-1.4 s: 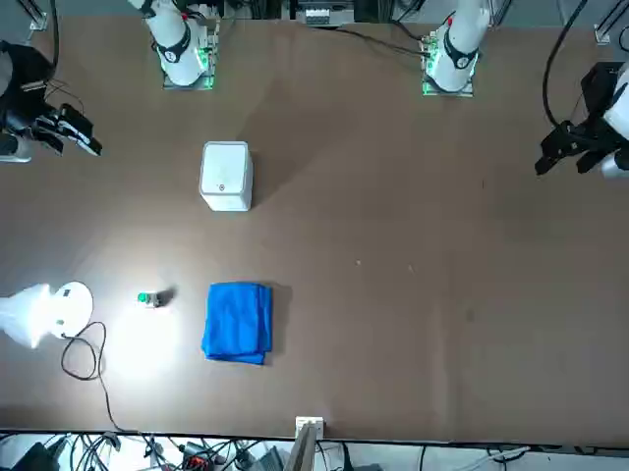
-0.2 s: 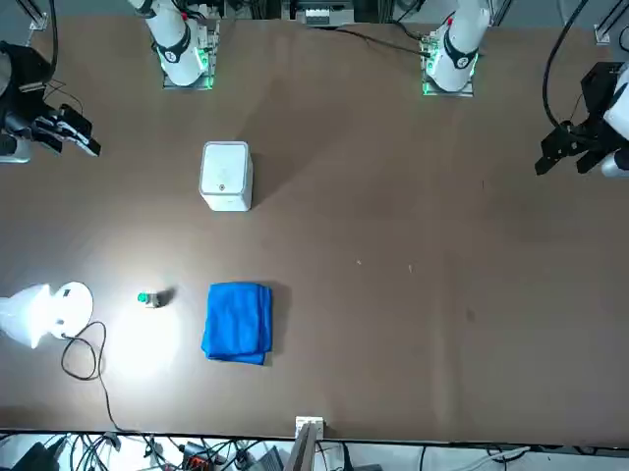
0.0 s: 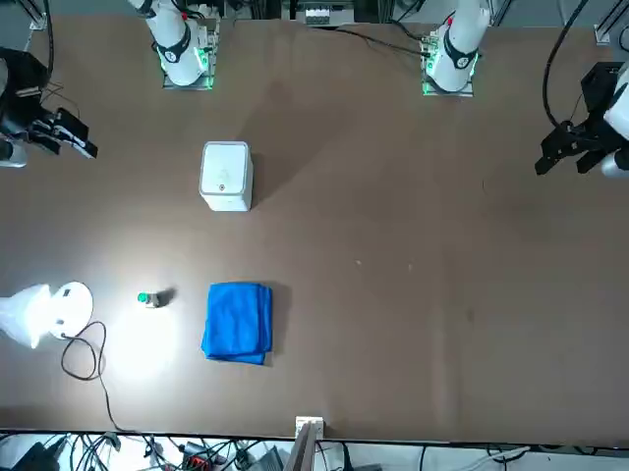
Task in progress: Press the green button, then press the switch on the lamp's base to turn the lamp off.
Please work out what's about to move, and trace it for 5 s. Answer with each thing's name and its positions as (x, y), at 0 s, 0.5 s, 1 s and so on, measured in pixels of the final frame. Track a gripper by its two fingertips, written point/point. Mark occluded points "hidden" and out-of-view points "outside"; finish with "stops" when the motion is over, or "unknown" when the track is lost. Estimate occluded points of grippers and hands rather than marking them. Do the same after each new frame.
left gripper: (96, 151)/(93, 158) (105, 184)/(103, 191) (115, 217)/(112, 224) (124, 250)/(122, 257) (146, 287)/(143, 292) (151, 296)/(148, 301) stops

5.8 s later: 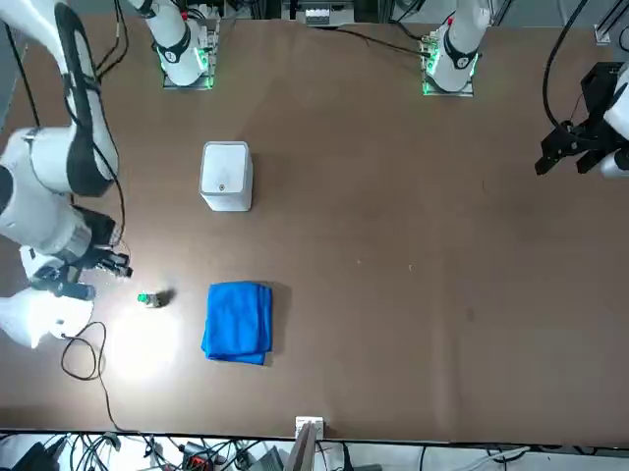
left gripper: (132, 271)/(129, 277) (100, 233)/(97, 238) (90, 249)/(86, 255) (79, 266)/(75, 271) (73, 279)/(68, 283) (71, 288)/(66, 292) (73, 289)/(68, 293) (75, 289)/(70, 293) stops

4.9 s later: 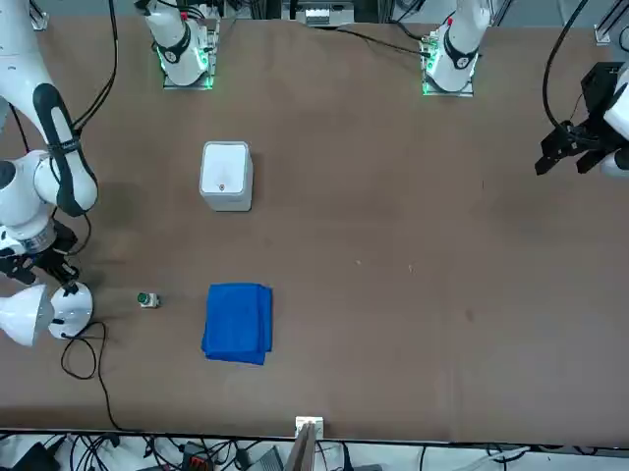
left gripper: (78, 288)/(73, 292) (82, 287)/(77, 290) (78, 256)/(74, 261) (91, 234)/(88, 240) (104, 212)/(102, 219) (118, 189)/(116, 197) (158, 189)/(156, 198) (155, 191)/(153, 199) (127, 181)/(124, 189) (99, 150)/(96, 158) (102, 143)/(99, 151)

